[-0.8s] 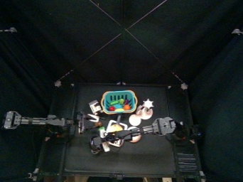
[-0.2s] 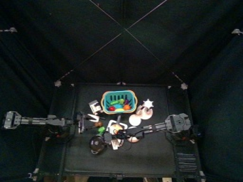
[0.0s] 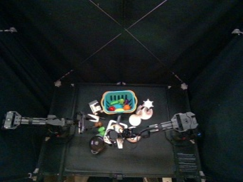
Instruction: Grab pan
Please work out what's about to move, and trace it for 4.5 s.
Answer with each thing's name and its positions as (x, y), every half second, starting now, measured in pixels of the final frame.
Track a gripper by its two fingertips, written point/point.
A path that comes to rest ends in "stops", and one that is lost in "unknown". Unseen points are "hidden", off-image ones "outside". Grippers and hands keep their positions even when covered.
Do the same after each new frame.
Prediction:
right gripper: (119, 147)/(116, 127) (125, 140)/(125, 122) (126, 133)/(128, 116) (126, 131)/(130, 115) (126, 130)/(130, 115) (124, 131)/(129, 116) (123, 132)/(128, 117) (122, 133)/(127, 118) (121, 132)/(125, 120) (120, 132)/(122, 125)

